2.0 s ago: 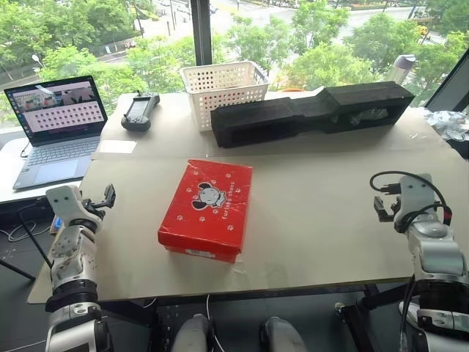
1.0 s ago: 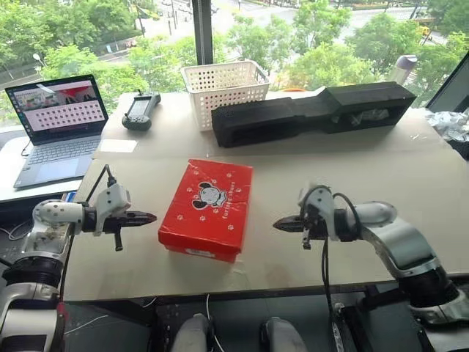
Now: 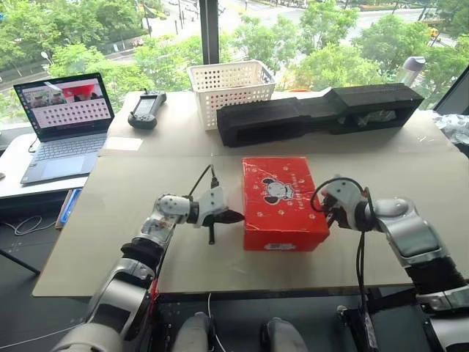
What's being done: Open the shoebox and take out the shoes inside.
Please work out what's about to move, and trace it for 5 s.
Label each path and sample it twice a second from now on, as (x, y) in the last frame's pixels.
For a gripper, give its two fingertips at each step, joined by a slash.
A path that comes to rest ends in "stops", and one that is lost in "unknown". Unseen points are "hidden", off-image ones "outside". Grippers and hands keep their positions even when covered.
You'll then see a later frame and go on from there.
red shoebox with hinged lid: (282, 205) (278, 205) (278, 205) (275, 199) (272, 194) (242, 199) (237, 202) stops
left gripper: (245, 219)/(243, 216) (232, 219)/(229, 216) (199, 236)/(196, 232) (206, 251)/(203, 247) (212, 262)/(210, 258) (213, 256)/(211, 253) (204, 232)/(202, 229) (186, 198)/(184, 195) (194, 198)/(192, 194) (202, 202)/(200, 198) (207, 202)/(204, 199)
right gripper: (311, 214)/(313, 208) (309, 216)/(311, 210) (311, 210)/(312, 206) (303, 196)/(304, 192) (295, 183)/(295, 179) (227, 144)/(231, 139) (237, 150)/(241, 147) (259, 169)/(265, 163) (259, 187)/(268, 175) (257, 199)/(267, 183) (261, 198)/(267, 186)

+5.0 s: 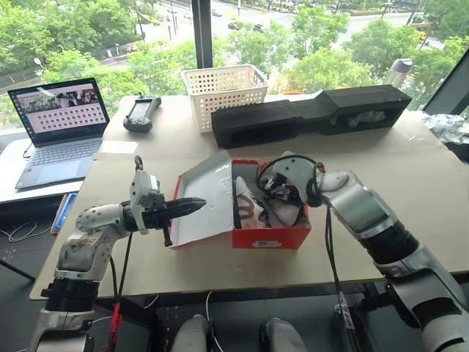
small white sneaker: (281, 200) (279, 197) (273, 192) (276, 168) (348, 149) (353, 179) (364, 184) stops
right gripper: (261, 198)/(267, 186) (260, 189)/(264, 181) (264, 185)/(267, 179) (271, 159)/(274, 154) (353, 145)/(356, 141) (355, 176)/(360, 171) (356, 175)/(369, 167) (276, 173)/(295, 160) (248, 211)/(268, 196) (240, 219)/(258, 205) (234, 213)/(249, 203)

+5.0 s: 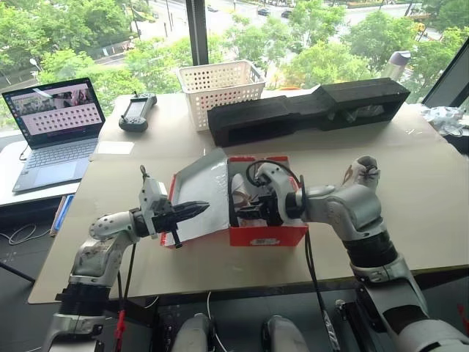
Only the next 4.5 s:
small white sneaker: (245, 203) (270, 178) (301, 146) (380, 130) (413, 179) (397, 194) stops
left gripper: (210, 205)/(207, 202) (210, 205)/(208, 202) (211, 205)/(209, 202) (211, 206)/(209, 203) (212, 207)/(210, 204) (206, 204)/(204, 201) (177, 187)/(174, 185) (149, 171)/(145, 168) (117, 175)/(113, 174) (109, 186)/(105, 185)
right gripper: (234, 213)/(249, 203) (259, 184)/(269, 175) (289, 147)/(295, 139) (368, 132)/(374, 125) (396, 179)/(403, 173) (375, 192)/(385, 185) (358, 184)/(366, 180) (341, 177)/(347, 174) (331, 180)/(339, 180) (323, 189)/(335, 193)

